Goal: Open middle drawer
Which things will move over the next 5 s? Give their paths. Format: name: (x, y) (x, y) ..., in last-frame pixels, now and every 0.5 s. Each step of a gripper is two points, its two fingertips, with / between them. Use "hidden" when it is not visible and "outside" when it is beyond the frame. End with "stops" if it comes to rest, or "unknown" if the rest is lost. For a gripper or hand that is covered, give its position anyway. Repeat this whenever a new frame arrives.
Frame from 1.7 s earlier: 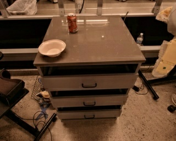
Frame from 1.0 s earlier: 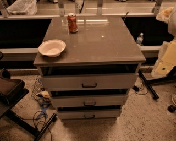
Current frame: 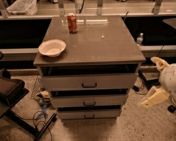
robot gripper with yellow fingers: (151, 59)/(141, 105) (142, 69)/(135, 111) (136, 74)/(131, 114) (131, 77)/(128, 115) (126, 80)/(125, 116) (124, 85)/(127, 121) (120, 90)/(124, 123) (116, 93)/(119, 125) (111, 95)/(113, 125) (109, 93)/(110, 121) (110, 89)/(110, 116)

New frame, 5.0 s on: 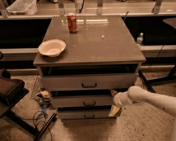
grey drawer with black handle: (89, 98) (89, 98) (89, 98) (89, 99) (89, 101) (89, 102) (89, 103) (89, 104) (89, 106) (89, 108) (89, 109)
robot gripper with yellow fingers: (110, 89)/(110, 116) (108, 91)/(108, 112) (107, 93)/(106, 108) (105, 95)/(105, 106) (105, 98)/(105, 105) (106, 100)/(106, 107) (107, 102)/(107, 108) (108, 104)/(109, 110) (112, 108)/(112, 114) (114, 111)/(115, 117) (116, 112)/(116, 119)

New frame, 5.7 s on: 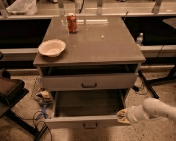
grey drawer with black handle: (89, 110) (89, 110) (89, 110) (89, 110) (90, 110) (90, 110) (90, 112) (90, 114) (90, 115) (90, 117) (90, 118)
robot gripper with yellow fingers: (117, 114)/(118, 120) (117, 114)/(118, 120) (118, 109)/(120, 128) (119, 104)/(122, 135) (119, 106)/(121, 137) (119, 109)/(120, 139) (119, 113)/(120, 138) (119, 118)/(119, 135) (119, 123)/(119, 133) (121, 126)/(122, 134) (124, 130)/(124, 137)

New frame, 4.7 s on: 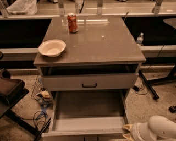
grey drawer with black handle: (90, 117) (90, 118) (90, 119) (90, 118) (90, 117) (90, 117) (90, 117) (90, 117) (90, 117) (90, 119) (90, 122)
robot gripper with yellow fingers: (122, 127)/(123, 135) (124, 132)/(125, 138) (124, 130)/(125, 136) (123, 125)/(124, 130) (122, 120)/(123, 125) (119, 118)/(120, 122) (116, 115)/(117, 119) (109, 119)/(110, 122) (108, 120)/(109, 124) (111, 126)/(112, 130) (113, 133)/(114, 136)

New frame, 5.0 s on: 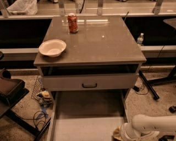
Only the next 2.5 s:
grey drawer with black handle: (90, 122) (90, 125) (90, 126) stops
robot gripper with yellow fingers: (113, 133)/(114, 136) (114, 138)/(115, 140) outside outside outside (120, 131)/(122, 140)

